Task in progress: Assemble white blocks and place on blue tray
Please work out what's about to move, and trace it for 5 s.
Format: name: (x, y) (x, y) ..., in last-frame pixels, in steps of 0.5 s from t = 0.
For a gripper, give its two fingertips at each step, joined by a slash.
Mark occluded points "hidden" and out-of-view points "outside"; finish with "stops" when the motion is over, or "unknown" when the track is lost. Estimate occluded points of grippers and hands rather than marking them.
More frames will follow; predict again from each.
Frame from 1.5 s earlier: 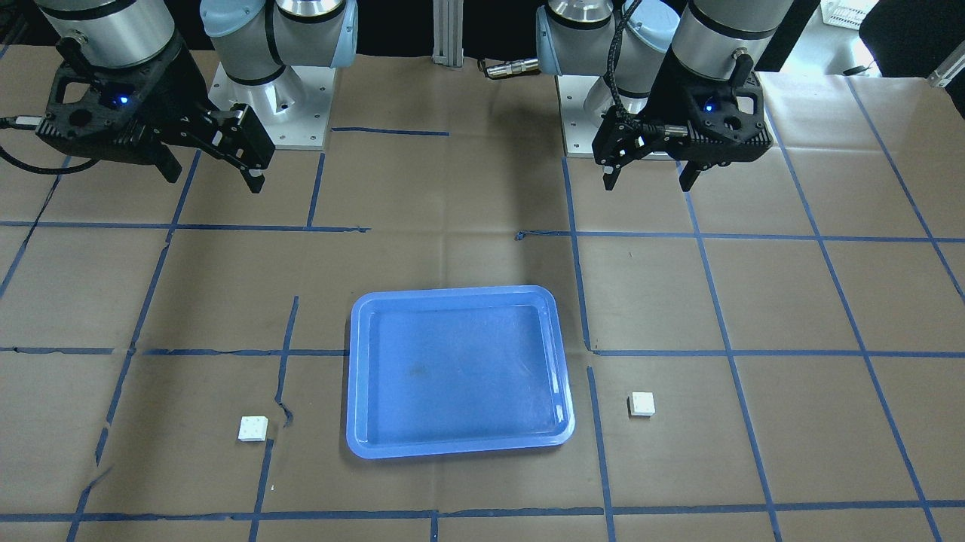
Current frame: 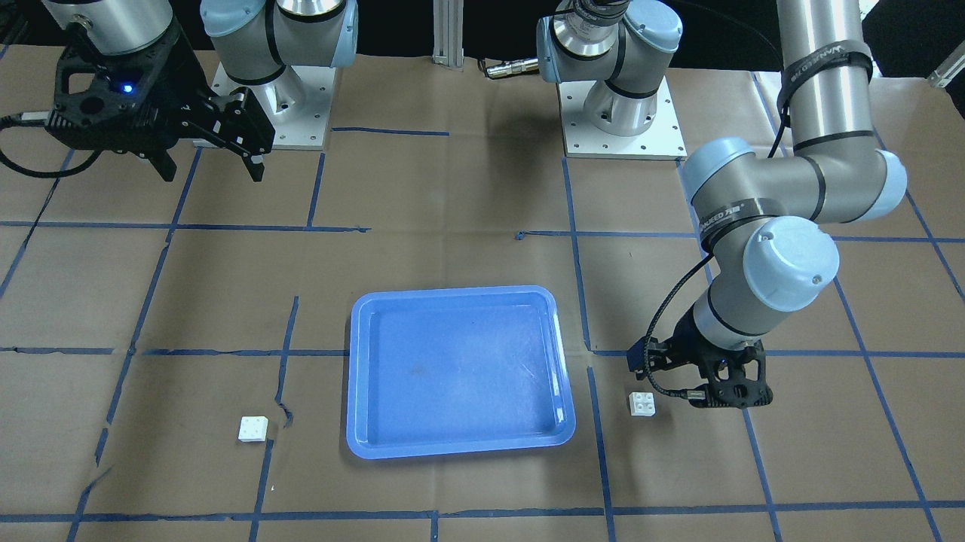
small white block: (642, 403) (642, 403) (642, 403) (586, 389) (527, 374) (479, 363) (472, 361) (464, 360) stops
small white block: (253, 429) (253, 429) (253, 429) (253, 429) (253, 429) (253, 429) (253, 429) (253, 429) (253, 428) (253, 427) (271, 419)
robot's left gripper: (698, 368)/(640, 370) (666, 403)/(613, 403) (652, 409)/(626, 408) (658, 413)/(635, 406) (555, 393)/(540, 375) (470, 366)/(464, 347) (461, 369)/(457, 350) (465, 381)/(456, 337) (497, 332)/(479, 280) (608, 205)/(562, 157) (662, 168)/(591, 150)
robot's right gripper: (257, 179)/(177, 178) (251, 176)/(174, 210) (223, 215)/(178, 277) (184, 270)/(162, 340) (209, 311)/(195, 377) (229, 358)/(212, 419) (242, 388)/(227, 447) (252, 391)/(239, 449) (259, 396)/(247, 447) (260, 412)/(255, 436) (256, 416)/(250, 438)

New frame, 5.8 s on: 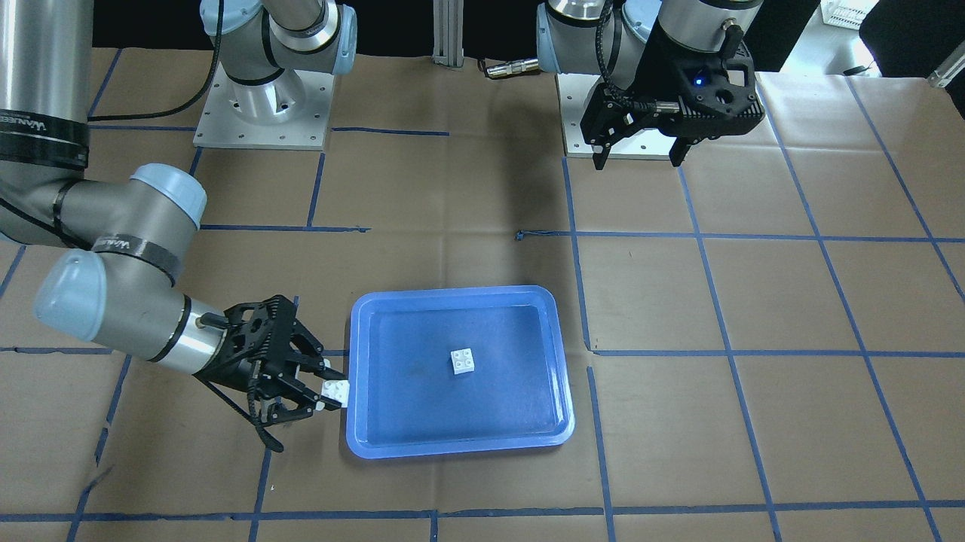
small white block: (335, 393) (381, 386) (428, 378) (438, 369) (447, 359) stops
robot's left gripper: (669, 164)/(600, 167) (670, 163)/(600, 166) (671, 159)/(601, 162) (671, 160)/(601, 163) (671, 160)/(601, 162) (671, 160)/(601, 162) (671, 159)/(601, 162) (671, 160)/(601, 162) (672, 159)/(601, 162) (692, 158)/(620, 164) (700, 154)/(626, 161)
robot's right gripper: (341, 383)/(337, 406) (416, 372)/(412, 394) (437, 368)/(433, 389) (448, 354)/(445, 374) (451, 350)/(449, 369) (451, 348)/(448, 368) stops

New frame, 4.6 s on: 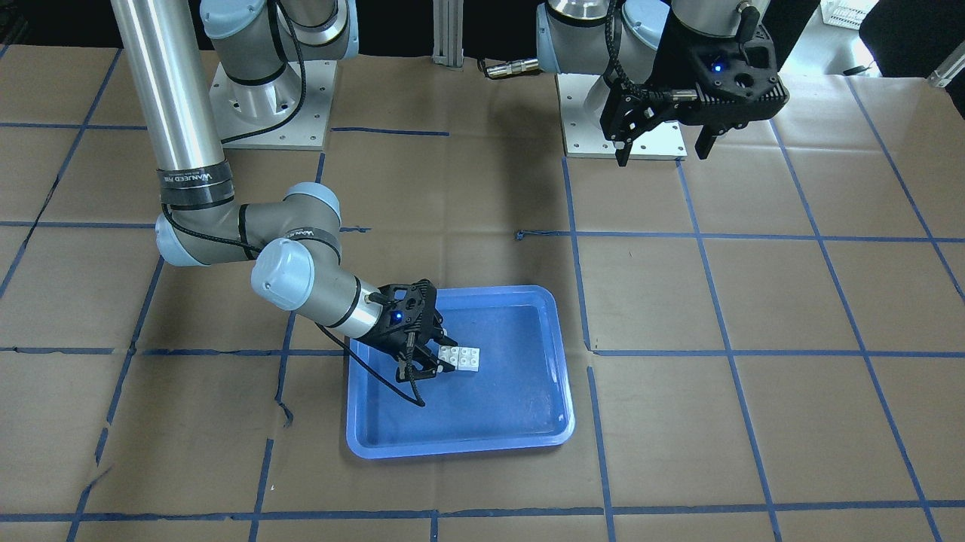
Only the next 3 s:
robot's right gripper: (454, 348)/(451, 368) (454, 338)/(449, 376) (451, 340)/(438, 393) (406, 334)/(374, 389) (323, 286)/(270, 335) (269, 208)/(193, 227) (265, 182)/(189, 175)

